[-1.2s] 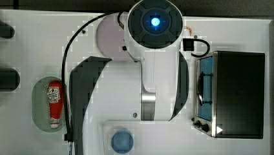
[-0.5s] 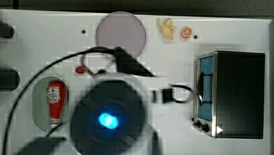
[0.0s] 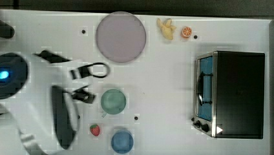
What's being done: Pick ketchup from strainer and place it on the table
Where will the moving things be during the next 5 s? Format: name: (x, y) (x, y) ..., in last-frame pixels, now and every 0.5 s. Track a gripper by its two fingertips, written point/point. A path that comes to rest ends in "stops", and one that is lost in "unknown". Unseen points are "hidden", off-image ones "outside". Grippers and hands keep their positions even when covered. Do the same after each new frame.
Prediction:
red ketchup bottle: hidden hidden (56, 103) (56, 103) (57, 103) (54, 106) (42, 110) (46, 105) (72, 89) hidden hidden
green oval strainer: hidden hidden (51, 104) (51, 104) (51, 104) (50, 106) (50, 109) stops
gripper: (85, 96)/(61, 86) (46, 107)/(21, 103) (43, 107)/(20, 108) (60, 105)/(41, 104) (62, 100)/(44, 99) (57, 102)/(44, 101) (45, 112)/(31, 109) (41, 107)/(26, 106) (72, 85)/(56, 84) (135, 64)/(119, 61) (171, 75)/(156, 70)

